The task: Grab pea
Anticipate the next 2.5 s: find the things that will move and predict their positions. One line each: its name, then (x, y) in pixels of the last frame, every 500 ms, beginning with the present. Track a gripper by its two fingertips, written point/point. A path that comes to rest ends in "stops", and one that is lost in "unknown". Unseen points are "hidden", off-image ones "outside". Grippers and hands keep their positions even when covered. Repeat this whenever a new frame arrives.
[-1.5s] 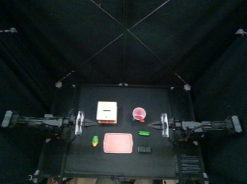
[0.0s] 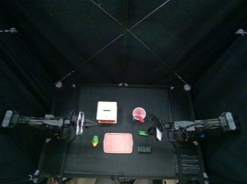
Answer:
robot's right gripper: (146, 133)/(146, 133) (146, 136)/(146, 135) (145, 134)/(145, 134) (145, 139)/(146, 132) (143, 139)/(144, 131) (143, 137)/(144, 129)

